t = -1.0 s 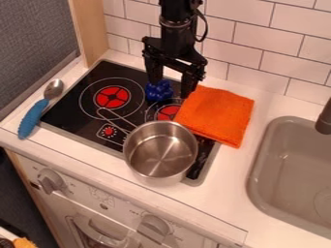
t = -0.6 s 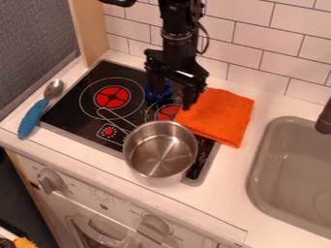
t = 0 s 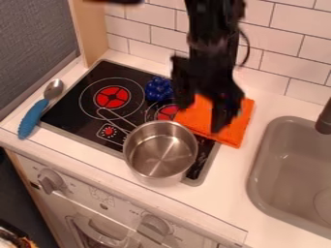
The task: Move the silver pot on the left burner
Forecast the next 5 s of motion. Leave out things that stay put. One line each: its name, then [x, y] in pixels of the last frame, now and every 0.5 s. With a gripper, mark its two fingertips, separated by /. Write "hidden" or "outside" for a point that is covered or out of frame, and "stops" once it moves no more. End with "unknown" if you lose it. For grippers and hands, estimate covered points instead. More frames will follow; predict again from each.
silver pot with wire handle: [158, 152] [159, 152] [160, 151] [167, 150] [158, 106] [137, 80] [116, 54] [115, 72] [115, 75] stops
black robot gripper: [183, 109]/[217, 132] [166, 154]/[192, 178] [182, 171]/[192, 178] [188, 172]/[196, 179] [185, 118]/[194, 124] [163, 88]/[171, 94] [142, 59]/[148, 65] [132, 69]/[153, 73] [130, 73]/[163, 80] [133, 77]/[164, 85] [131, 80]/[162, 89]

